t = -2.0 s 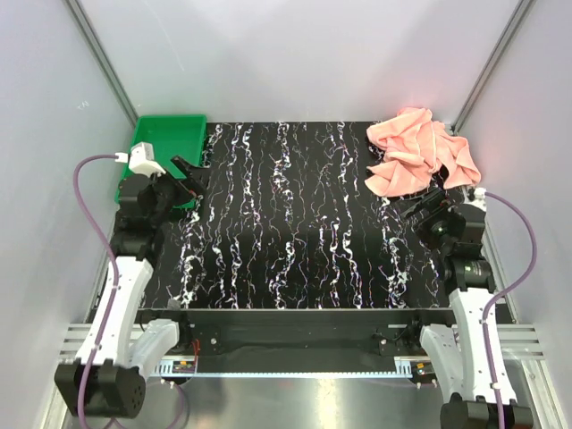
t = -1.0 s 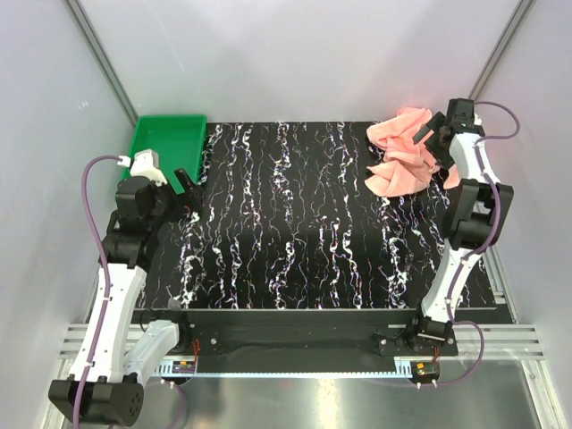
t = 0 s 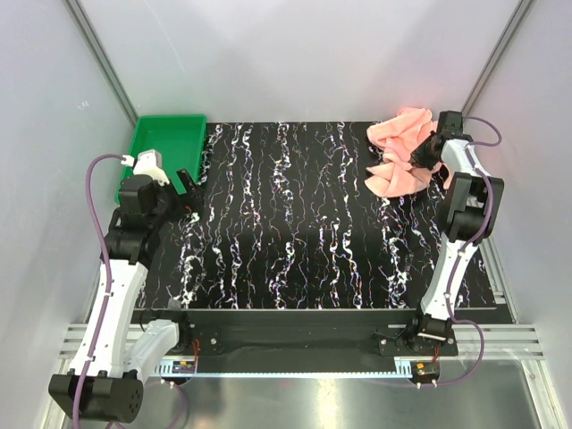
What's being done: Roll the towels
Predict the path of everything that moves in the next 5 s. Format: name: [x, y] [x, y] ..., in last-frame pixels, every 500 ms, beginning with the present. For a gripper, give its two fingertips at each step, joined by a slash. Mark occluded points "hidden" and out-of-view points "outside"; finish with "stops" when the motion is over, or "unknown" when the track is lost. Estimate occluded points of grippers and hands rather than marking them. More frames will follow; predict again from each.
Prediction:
striped pink towel: [409, 147] [352, 130] [330, 191] [323, 249] [316, 257] stops
robot's left gripper: [172, 199]/[203, 191] [172, 199]/[203, 191] [171, 201]/[202, 193] [173, 208]/[203, 198] [202, 222]/[230, 215] [217, 248]/[242, 242] [232, 249]/[232, 249] stops
robot's right gripper: [410, 163]/[410, 163] [361, 92]/[361, 92] [321, 136]/[321, 136] [244, 323]/[256, 314] [298, 221]/[325, 221] [358, 198]/[381, 208] [395, 211]/[409, 223] [405, 206]/[414, 214] [405, 199]/[414, 207] [404, 204]/[409, 208] [403, 206]/[416, 217]

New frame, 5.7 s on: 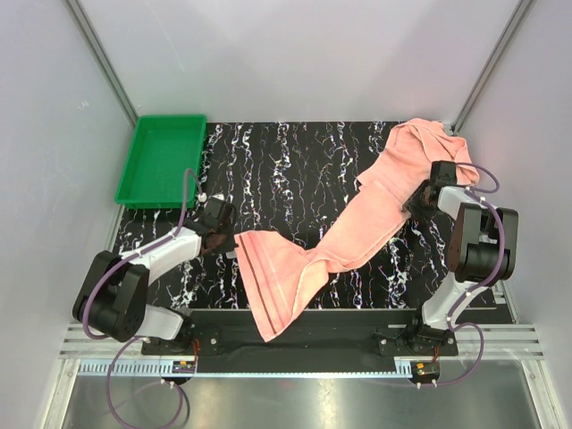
striped pink towel: [316, 257] [316, 257] [316, 257] [327, 250] [338, 245] [338, 252] [331, 258] [321, 252] [320, 256] [320, 253] [314, 239]
robot's left gripper: [231, 247]/[231, 247] [232, 248]/[232, 248] [232, 248]/[232, 248] [234, 248]/[234, 248] [252, 253]/[258, 254] [238, 254]/[264, 256] [239, 251]/[257, 250] [249, 242]/[249, 242] [206, 216]/[207, 216] [202, 206]/[203, 206] [212, 190]/[212, 190]
robot's right gripper: [405, 210]/[412, 217] [409, 212]/[409, 213] [406, 210]/[407, 210] [404, 199]/[404, 199] [427, 139]/[427, 139] [423, 153]/[423, 153] [428, 168]/[428, 168] [436, 185]/[436, 185] [463, 209]/[463, 209] [424, 198]/[424, 198] [411, 178]/[411, 178]

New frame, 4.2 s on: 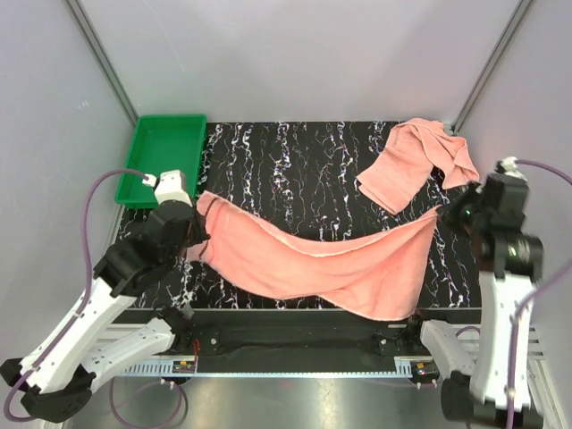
striped pink towel: [324, 262] [318, 248] [312, 234] [307, 224] [307, 224] [307, 224] [308, 224] [309, 225] stops
robot's left gripper: [203, 218]/[204, 218] [205, 203]/[205, 203] [205, 184]/[220, 178] [186, 213]/[214, 199] [197, 259]/[220, 242] [196, 250]/[218, 233] [201, 245]/[222, 229] [202, 244]/[222, 228] [200, 257]/[220, 239] [197, 274]/[218, 257] [193, 274]/[210, 261]
robot's right gripper: [440, 210]/[440, 210] [415, 195]/[415, 195] [406, 160]/[421, 171] [414, 193]/[438, 212] [400, 239]/[416, 259] [401, 240]/[413, 256] [402, 251]/[414, 268] [409, 264]/[409, 264] [422, 255]/[422, 255] [413, 249]/[413, 249] [408, 244]/[408, 244]

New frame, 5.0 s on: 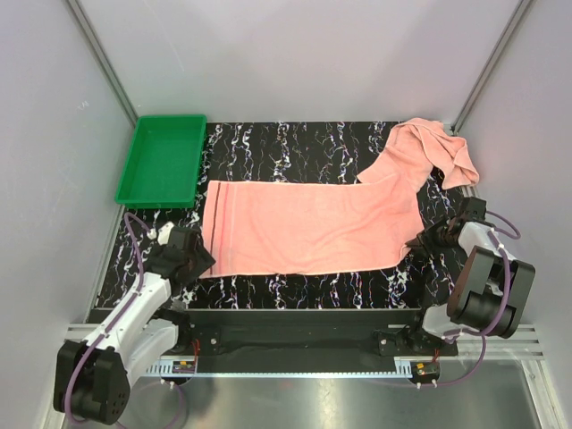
robot's left gripper: [194, 274]/[210, 261] [196, 276]/[216, 262] [197, 276]/[214, 262] [206, 267]/[206, 267] [198, 250]/[198, 250] [187, 243]/[187, 243] [193, 228]/[193, 228] [194, 213]/[194, 213] [196, 209]/[196, 209] [185, 204]/[202, 191] [174, 192]/[200, 173]
robot's right gripper: [408, 244]/[408, 244] [408, 244]/[408, 244] [409, 242]/[409, 242] [411, 242]/[411, 242] [423, 240]/[423, 240] [426, 244]/[426, 244] [426, 223]/[426, 223] [417, 200]/[417, 200] [414, 193]/[414, 193] [406, 178]/[416, 192] [422, 185]/[439, 205]

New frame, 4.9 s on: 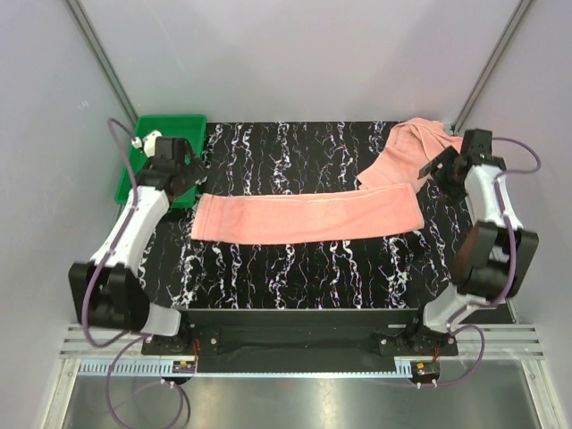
striped pink towel: [312, 216] [312, 216] [312, 216] [312, 216] [307, 216] [294, 216] [280, 216] [268, 216] [257, 219] [247, 221] [244, 222]
robot's left gripper: [175, 192]/[200, 173] [169, 220]/[200, 209] [170, 224]/[201, 215] [171, 224]/[202, 215] [170, 224]/[202, 215] [168, 225]/[199, 216] [163, 226]/[195, 216] [157, 228]/[189, 217] [150, 230]/[182, 216] stops
robot's right gripper: [421, 179]/[438, 199] [413, 223]/[422, 235] [412, 223]/[422, 236] [418, 221]/[420, 225] [422, 221]/[422, 221] [381, 179]/[381, 179] [306, 171]/[306, 171] [256, 186]/[256, 186] [217, 198]/[217, 198] [204, 207]/[204, 207] [190, 245]/[213, 247]

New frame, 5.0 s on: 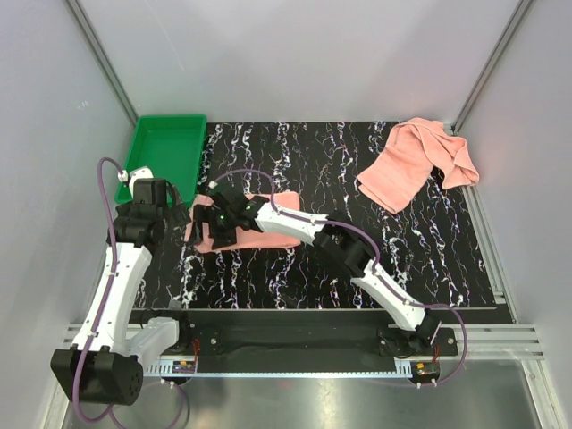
striped pink towel: [244, 222] [245, 221] [247, 221] [252, 223] [268, 228] [290, 235] [301, 239] [302, 240] [301, 238] stops
robot's left gripper: [146, 231]/[178, 217] [150, 231]/[181, 218] [155, 231]/[187, 219] [158, 231]/[190, 220] [192, 233]/[223, 228] [229, 237]/[251, 235] [234, 254]/[255, 251] [245, 256]/[257, 253] [260, 233]/[260, 233] [284, 202]/[284, 202] [243, 235]/[243, 235]
robot's right gripper: [190, 245]/[213, 247] [247, 185]/[271, 191] [295, 225]/[317, 234] [296, 238]/[300, 240] [330, 248]/[330, 249] [350, 263]/[351, 263] [351, 266]/[352, 266] [351, 266]/[351, 267] [350, 267]/[351, 267] [350, 267]/[350, 267] [345, 266]/[346, 266]

